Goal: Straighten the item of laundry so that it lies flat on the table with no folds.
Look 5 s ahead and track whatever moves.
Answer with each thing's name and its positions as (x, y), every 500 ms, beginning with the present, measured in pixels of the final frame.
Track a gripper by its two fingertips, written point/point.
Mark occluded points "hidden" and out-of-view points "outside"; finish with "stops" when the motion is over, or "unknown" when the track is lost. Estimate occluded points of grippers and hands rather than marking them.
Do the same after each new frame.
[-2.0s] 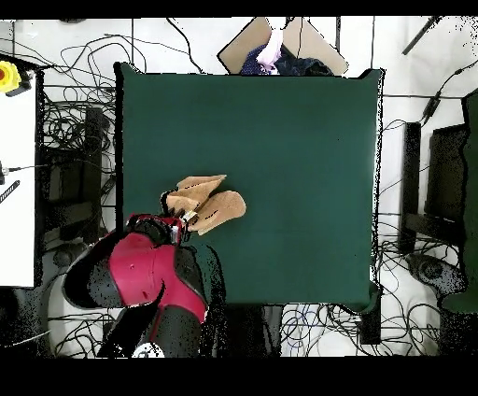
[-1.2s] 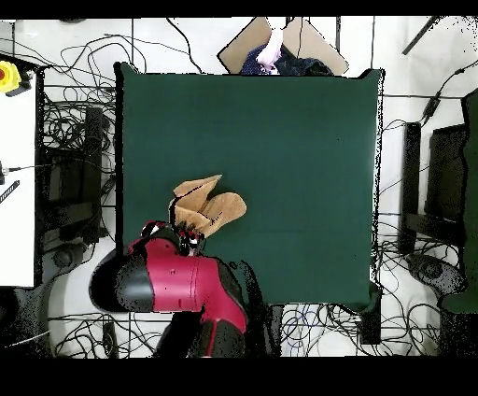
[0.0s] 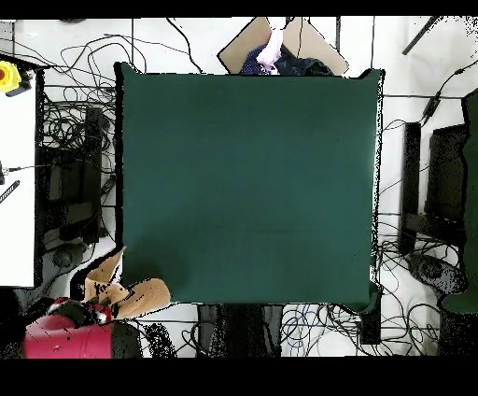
tan towel: (124, 290) (153, 243) (174, 226) (180, 228) (186, 233) stops
gripper: (102, 297)/(102, 297) (154, 240)/(154, 240) (200, 203)/(200, 203) (216, 218)/(216, 218) (225, 226)/(225, 226) (228, 227)/(228, 227) (229, 228)/(229, 228) (230, 229)/(230, 229) (230, 229)/(230, 229) (226, 225)/(239, 228) (215, 216)/(228, 220)

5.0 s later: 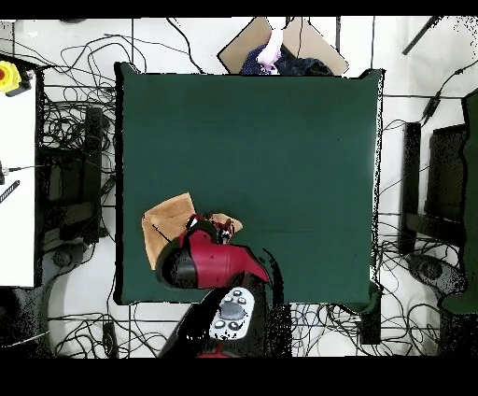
gripper: (215, 217)/(228, 221) (198, 196)/(211, 200) (195, 194)/(207, 197) (194, 189)/(206, 193) (190, 195)/(202, 199) (190, 193)/(202, 197) (185, 194)/(197, 198) (179, 195)/(191, 198) (178, 195)/(190, 199) (169, 200)/(181, 203) (171, 200)/(175, 201)

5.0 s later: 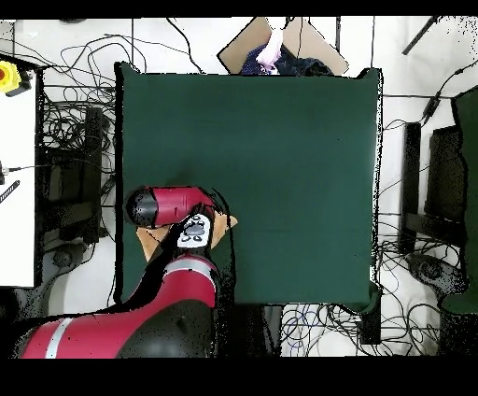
tan towel: (184, 232) (183, 232) (189, 232) (192, 232) (198, 230) (213, 223) (235, 222) (241, 221) (245, 221) (255, 220) (271, 213)
gripper: (171, 200)/(175, 201) (169, 201)/(169, 201) (189, 195)/(189, 195) (195, 192)/(195, 192) (196, 192)/(196, 192) (243, 184)/(243, 184) (273, 184)/(273, 184) (277, 184)/(277, 184) (282, 184)/(282, 184) (294, 186)/(294, 186) (315, 187)/(315, 187)

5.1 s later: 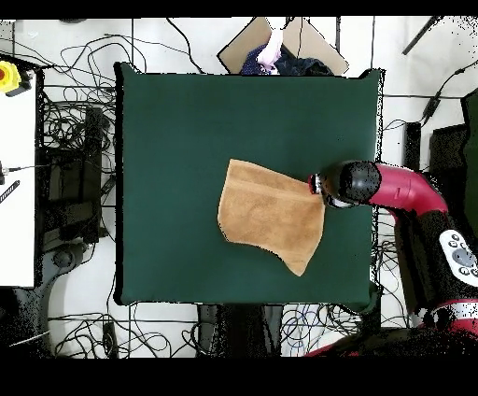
tan towel: (274, 211) (286, 204) (294, 198) (298, 194) stops
gripper: (319, 185)/(319, 185) (332, 175)/(332, 175) (339, 165)/(339, 165) (342, 161)/(342, 161) (347, 158)/(347, 158) (350, 157)/(363, 154) (348, 160)/(362, 156) (321, 170)/(335, 165) (292, 174)/(305, 170) (282, 200)/(294, 195) (273, 209)/(285, 204)

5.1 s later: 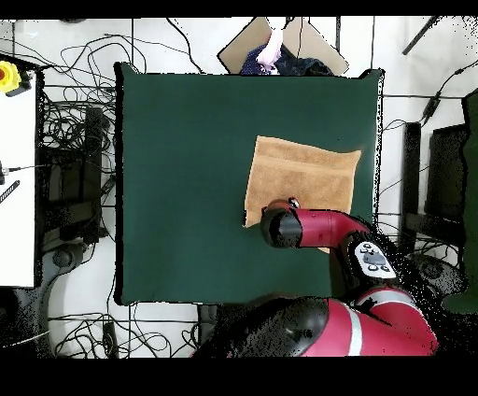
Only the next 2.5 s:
tan towel: (299, 191) (296, 193) (290, 196) (271, 202) (251, 209) (247, 210)
gripper: (273, 209)/(285, 204) (272, 209)/(284, 205) (263, 210)/(275, 207) (241, 216)/(253, 214) (220, 219)/(232, 218) (205, 237)/(218, 236)

